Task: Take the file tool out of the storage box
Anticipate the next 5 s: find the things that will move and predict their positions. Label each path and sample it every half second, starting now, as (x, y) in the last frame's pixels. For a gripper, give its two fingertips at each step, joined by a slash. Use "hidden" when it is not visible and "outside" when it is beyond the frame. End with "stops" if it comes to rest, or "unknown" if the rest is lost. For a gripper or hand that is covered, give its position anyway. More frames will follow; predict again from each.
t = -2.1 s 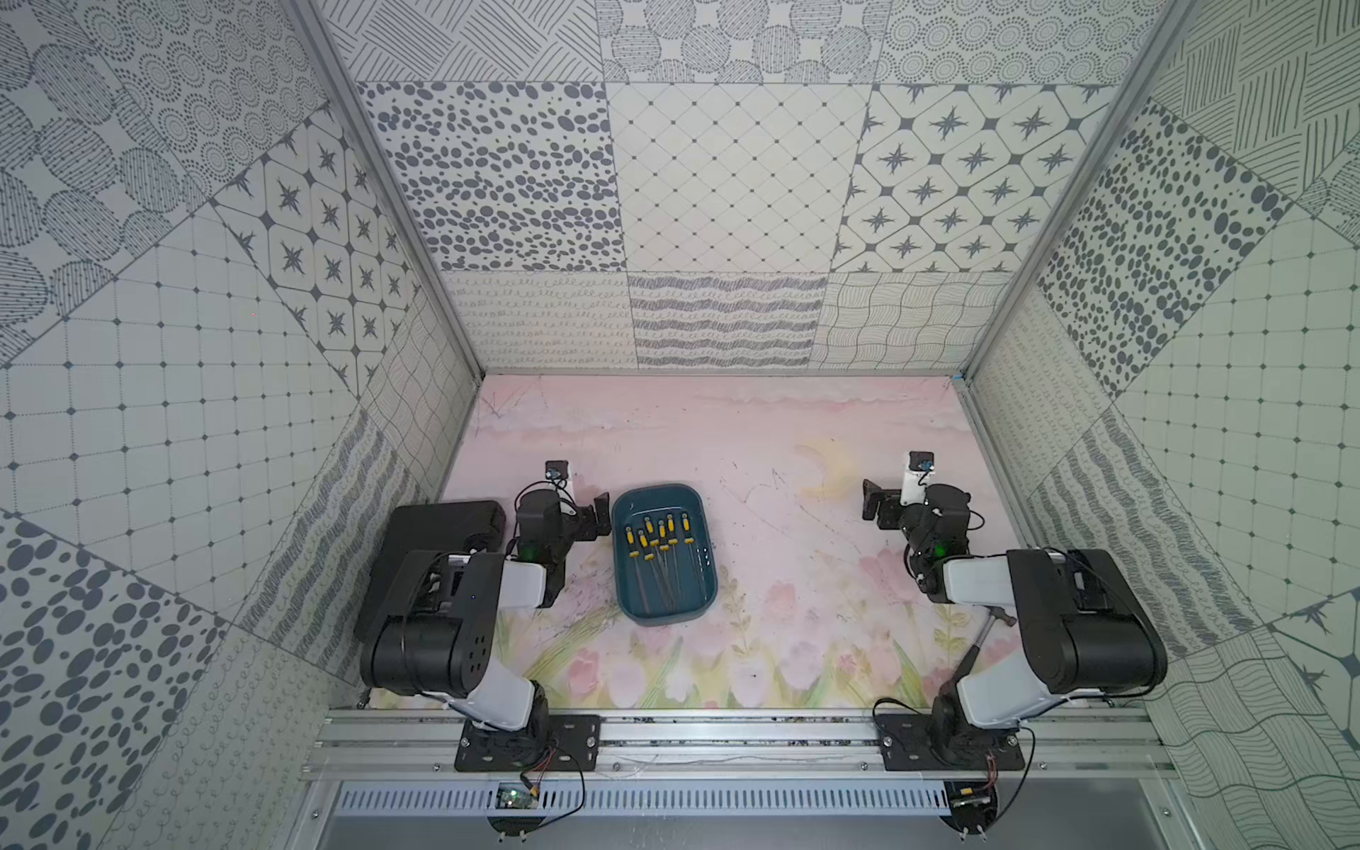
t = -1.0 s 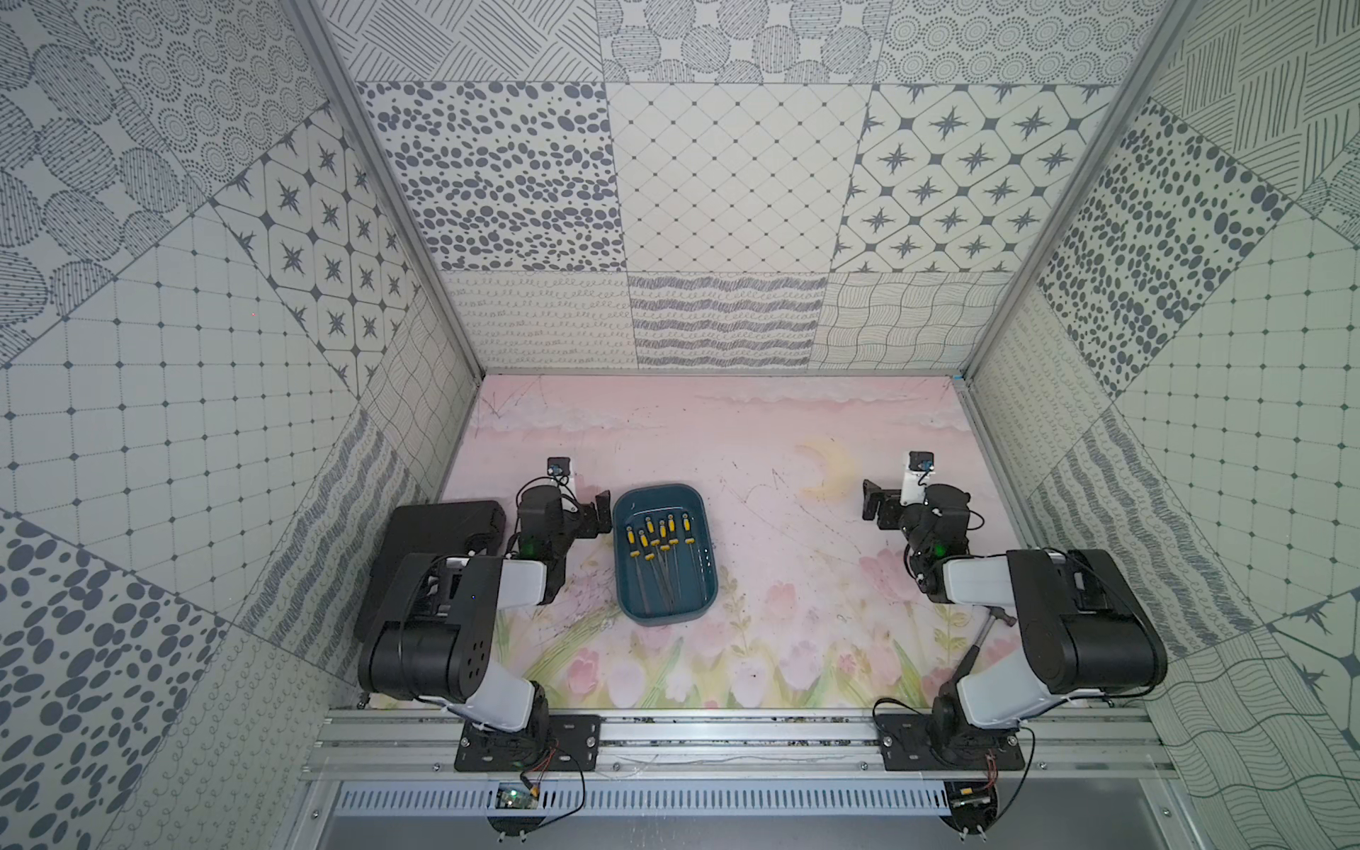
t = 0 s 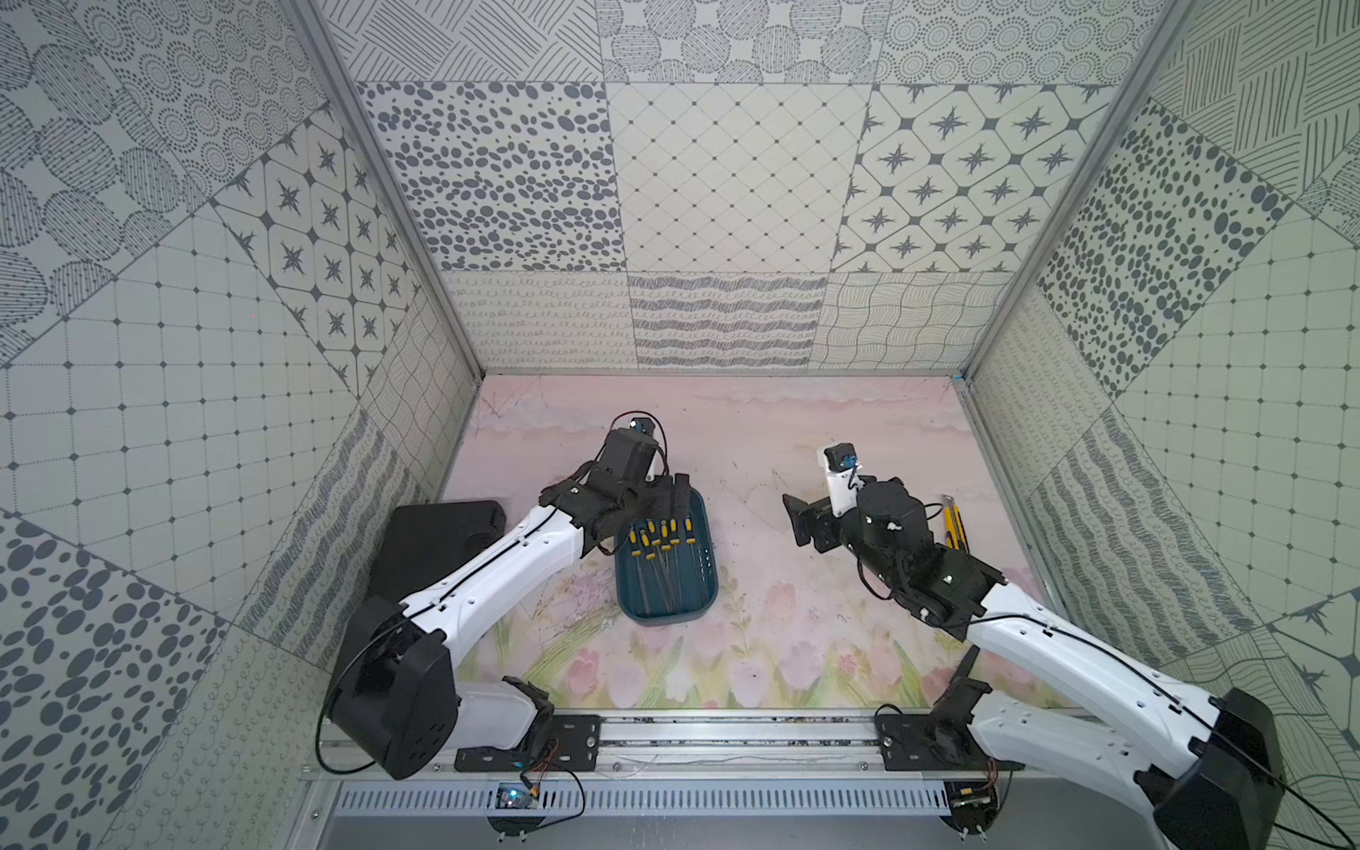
robot's left gripper: (637, 486)/(688, 489) (655, 522)/(685, 520) (665, 527)/(684, 525) (673, 517)/(687, 516) (675, 514)/(687, 513) (670, 514)/(684, 513) (670, 517)/(681, 517) (661, 520)/(673, 519) (658, 524)/(668, 523) (665, 518)/(672, 518) (675, 511)/(682, 509)
robot's right gripper: (785, 496)/(834, 478) (787, 518)/(836, 501) (794, 523)/(844, 508) (794, 524)/(844, 509) (792, 526)/(842, 511) (787, 530)/(836, 514) (787, 530)/(836, 514) (787, 530)/(836, 515) (788, 531)/(836, 516) (776, 545)/(821, 528) (723, 558)/(746, 549)

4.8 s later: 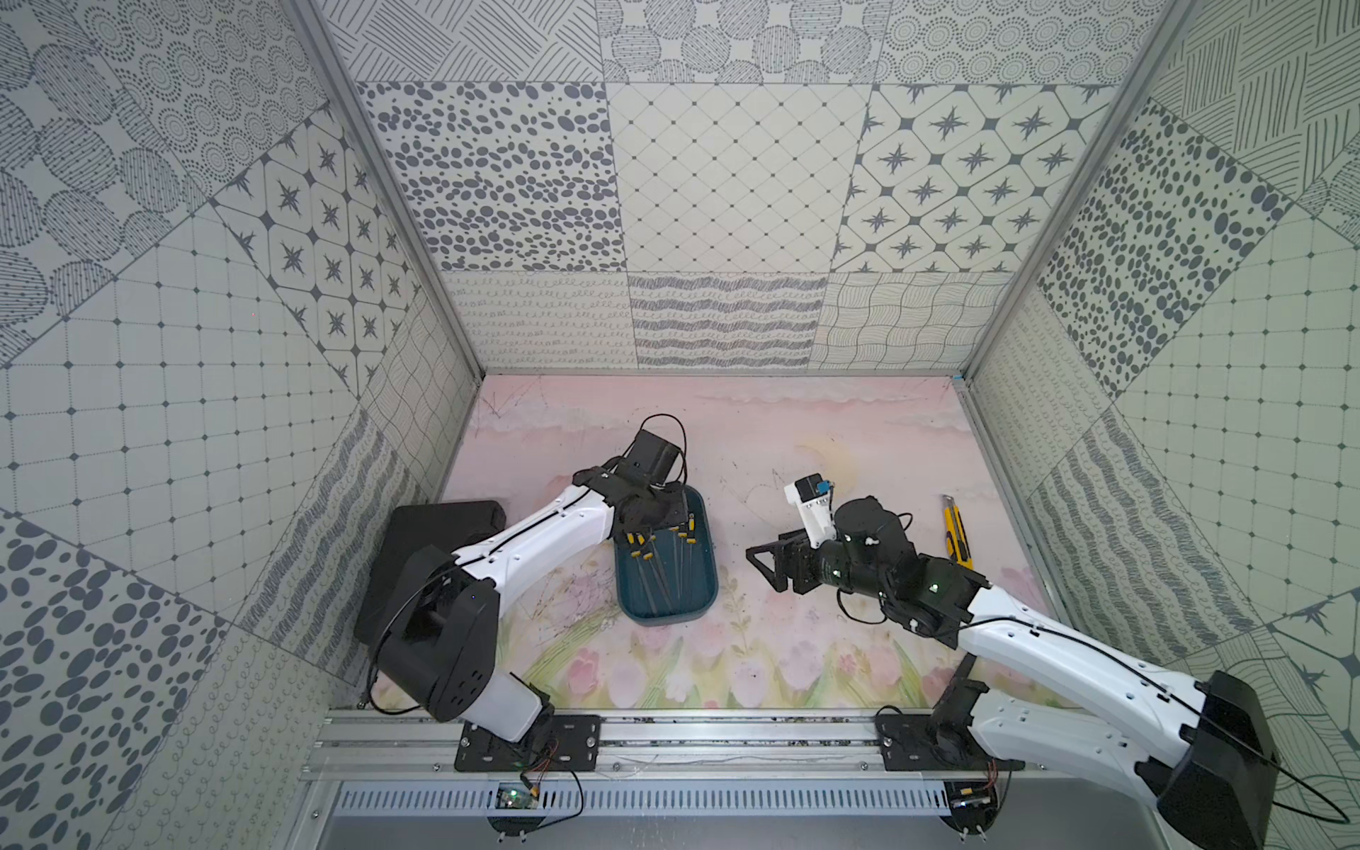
yellow-black handled file: (672, 540) (689, 530) (693, 527) (703, 524) (746, 511) (796, 513) (826, 531) stops
robot's left gripper: (670, 513)/(677, 511) (682, 507)/(689, 504) (686, 503)/(692, 499) (690, 502)/(696, 499) (686, 497)/(712, 483) (662, 493)/(708, 481) (645, 524)/(694, 518) (643, 532)/(691, 527) (647, 537)/(694, 533) (653, 533)/(692, 529) (650, 514)/(682, 509)
robot's right gripper: (747, 554)/(778, 541) (705, 567)/(720, 562) (698, 566)/(707, 563) (703, 567)/(705, 567) (727, 553)/(729, 553) (806, 546)/(808, 545) (830, 560)/(833, 560) (827, 552)/(830, 552) (823, 553)/(826, 553) (810, 553)/(841, 551) (782, 539)/(825, 531)

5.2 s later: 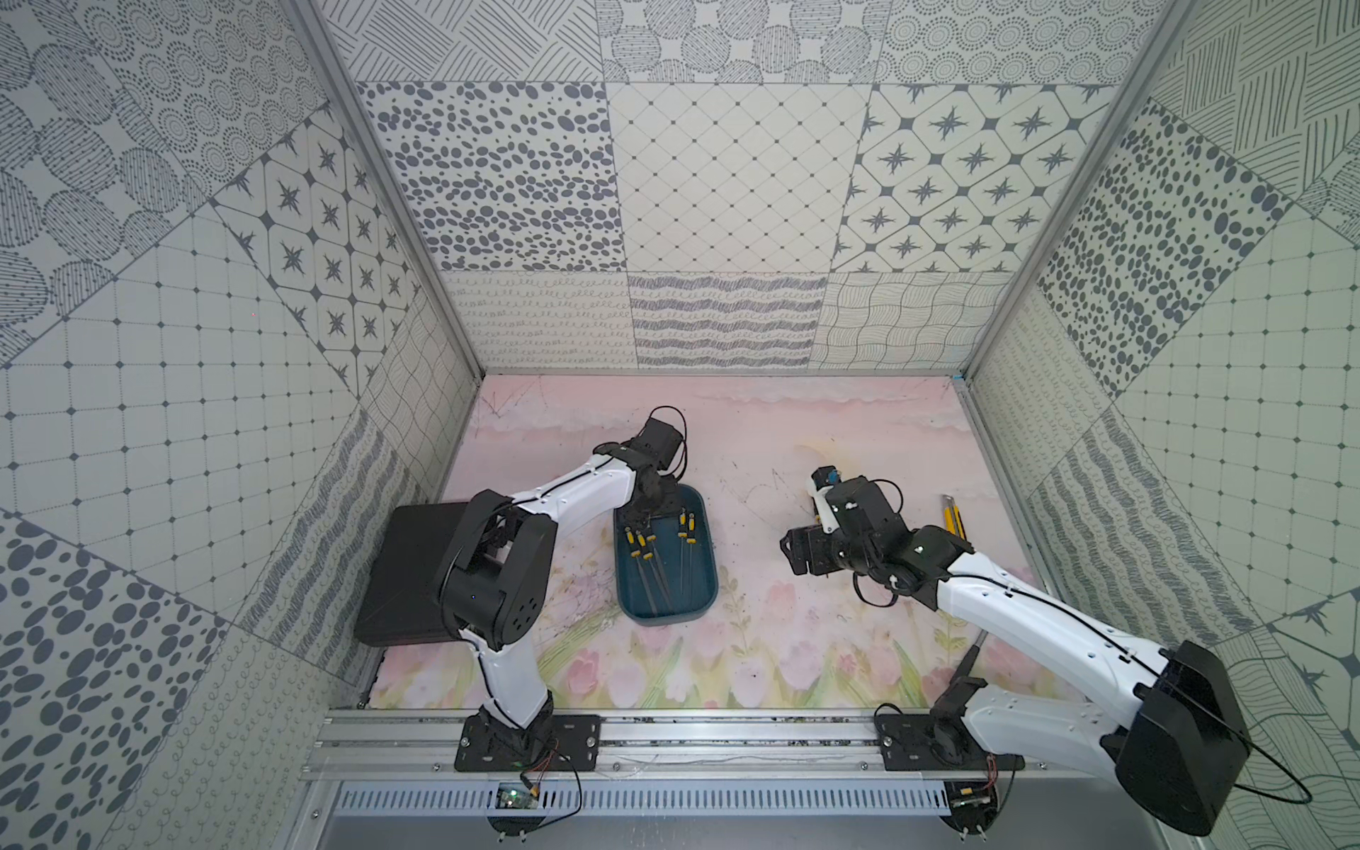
yellow-black handled file: (657, 557) (656, 557) (656, 555) (665, 548) (685, 535) (691, 532) (693, 530) (718, 520) (775, 504) (808, 510) (805, 527)
robot's left gripper: (643, 515)/(673, 508) (638, 519)/(660, 514) (645, 521)/(654, 519) (653, 506)/(662, 503) (672, 505)/(679, 501) (676, 505)/(683, 500) (676, 504)/(683, 500) (672, 500)/(702, 480) (672, 494)/(716, 475) (674, 515)/(721, 502) (669, 523)/(717, 512)
robot's right gripper: (781, 544)/(825, 535) (777, 550)/(820, 540) (772, 554)/(816, 542) (749, 559)/(781, 546) (706, 571)/(724, 564) (696, 573)/(703, 571) (698, 572)/(699, 571) (715, 562)/(717, 562) (789, 533)/(791, 533) (812, 533)/(814, 533) (807, 544)/(809, 544)

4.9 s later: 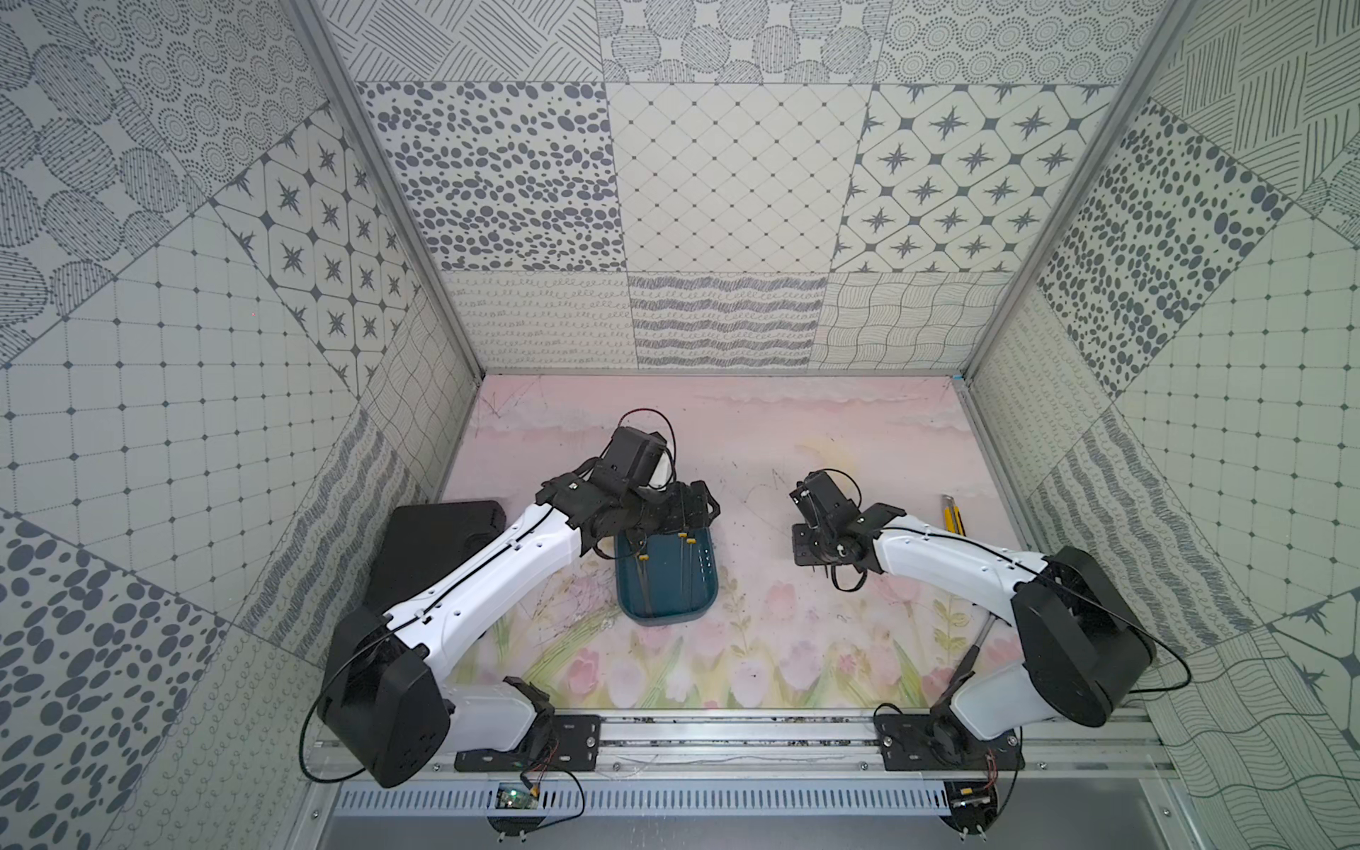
robot's left gripper: (670, 521)/(718, 510) (667, 525)/(716, 515) (665, 530)/(714, 520) (664, 530)/(713, 520) (662, 530)/(711, 520) (657, 526)/(701, 519) (666, 511)/(694, 508) (669, 498)/(690, 497) (673, 503)/(691, 502) (682, 509)/(694, 509) (678, 519)/(685, 519)
robot's right gripper: (809, 544)/(811, 544) (808, 545)/(810, 545) (808, 548)/(810, 548) (809, 550)/(811, 550) (804, 550)/(815, 550) (796, 537)/(815, 536) (774, 534)/(821, 528) (776, 539)/(821, 532) stops

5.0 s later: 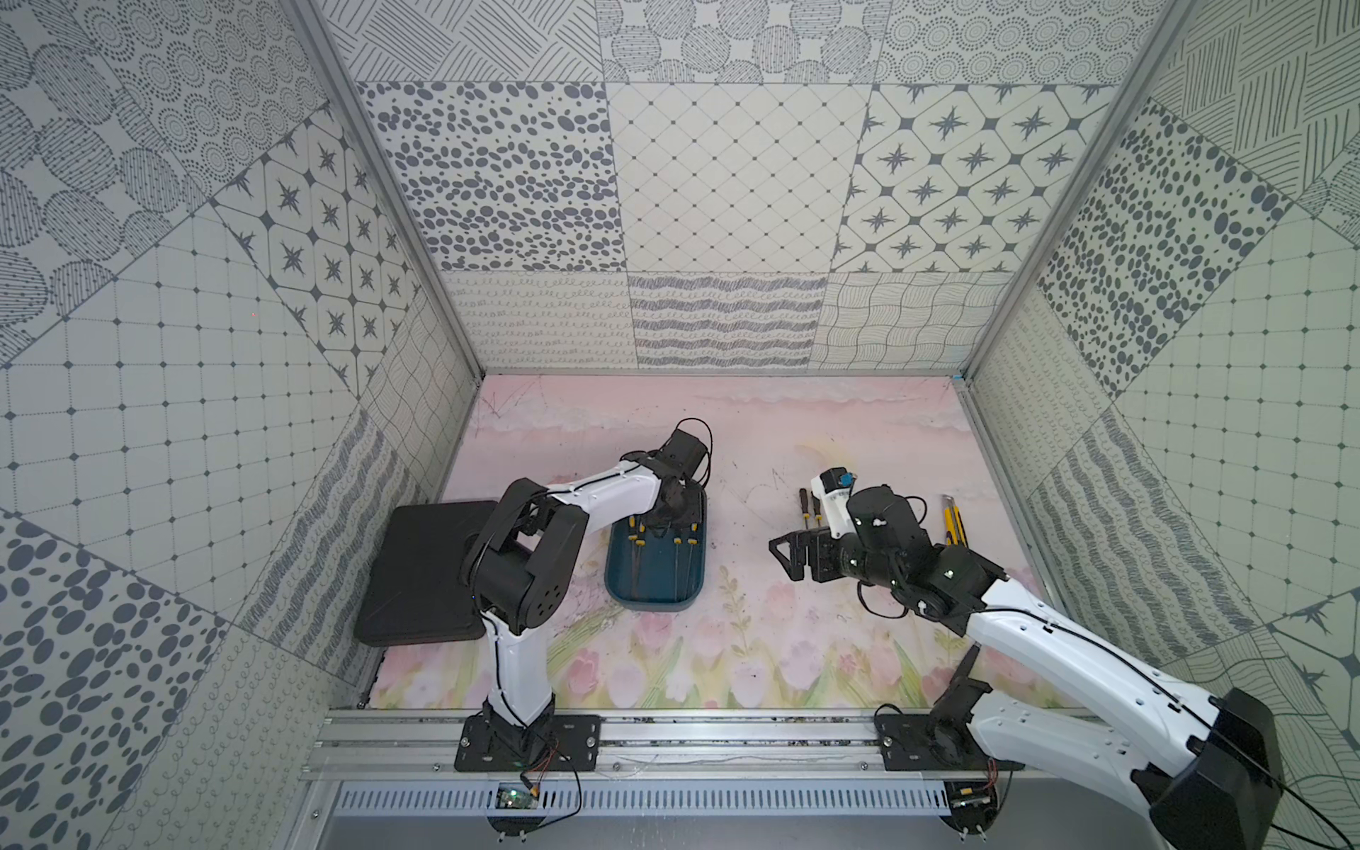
yellow-black handled file: (678, 550) (684, 544) (699, 544) (708, 544) (708, 541) (707, 533) (715, 518) (771, 497) (788, 512) (786, 527) (787, 527)
robot's left gripper: (678, 519)/(685, 519) (683, 498)/(691, 497) (699, 473)/(704, 471) (706, 471)/(709, 470) (703, 466)/(706, 465) (703, 460)/(706, 459) (685, 434)/(712, 430) (647, 482)/(696, 472) (632, 526)/(684, 518) (633, 539)/(687, 533) (632, 542)/(685, 536)
robot's right gripper: (769, 546)/(814, 538) (744, 569)/(770, 555) (731, 566)/(733, 553) (710, 580)/(706, 571) (709, 584)/(706, 579) (707, 578)/(707, 578) (706, 548)/(707, 547) (772, 534)/(774, 533) (797, 537)/(799, 537) (794, 550)/(796, 550) (794, 551)/(796, 551)

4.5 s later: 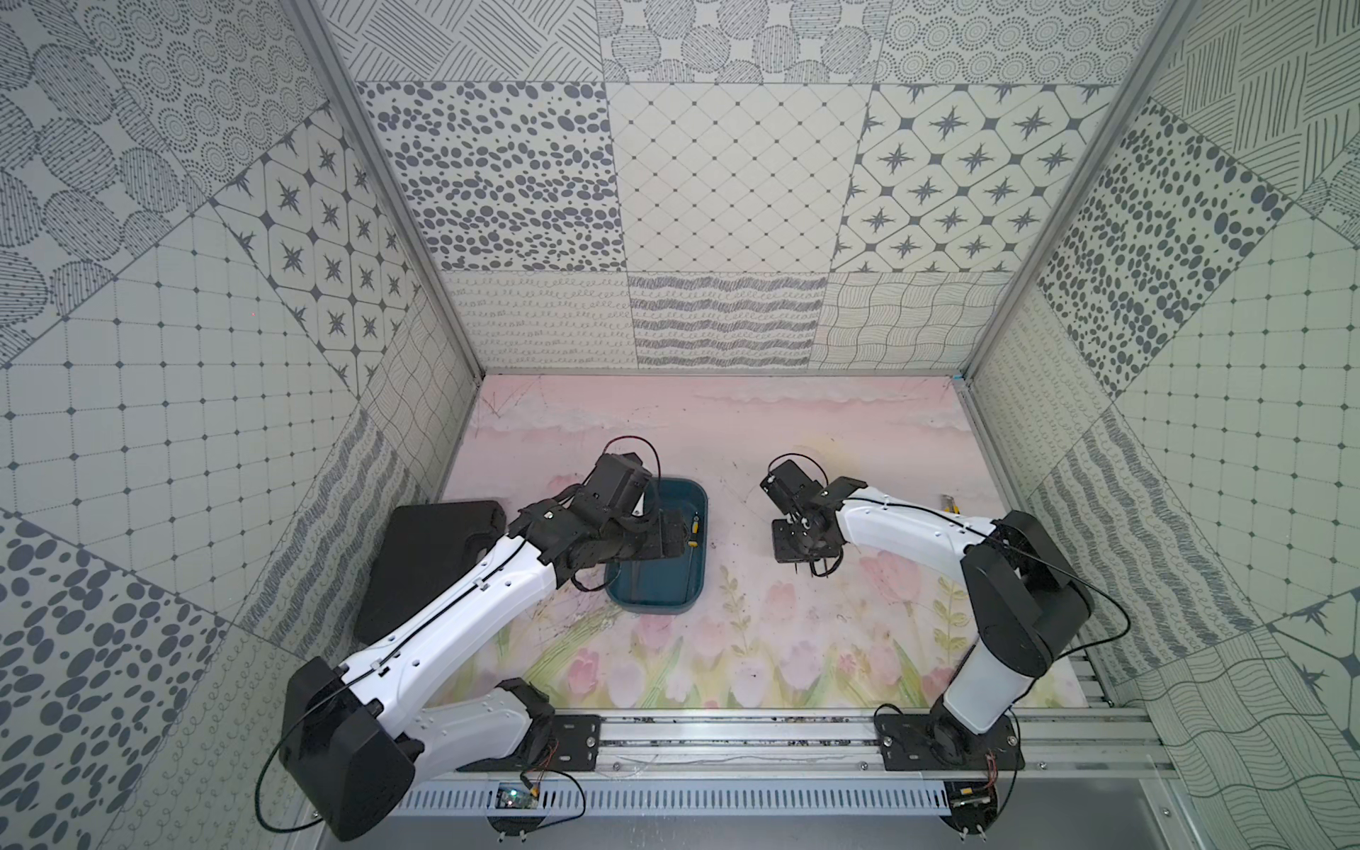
robot's left gripper: (633, 539)/(687, 533) (632, 542)/(685, 536) (630, 543)/(684, 537) (634, 543)/(687, 537) (646, 537)/(698, 533) (644, 531)/(696, 526) (642, 533)/(694, 529) (642, 533)/(694, 529) (643, 536)/(694, 532) (645, 532)/(693, 531) (649, 516)/(679, 516)
robot's right gripper: (794, 550)/(796, 550) (794, 551)/(796, 551) (793, 553)/(796, 553) (790, 552)/(800, 551) (785, 532)/(801, 532) (782, 544)/(796, 543) (790, 550)/(797, 550) (792, 550)/(795, 550) (792, 550)/(796, 550) (789, 549)/(803, 549) (761, 529)/(798, 528)

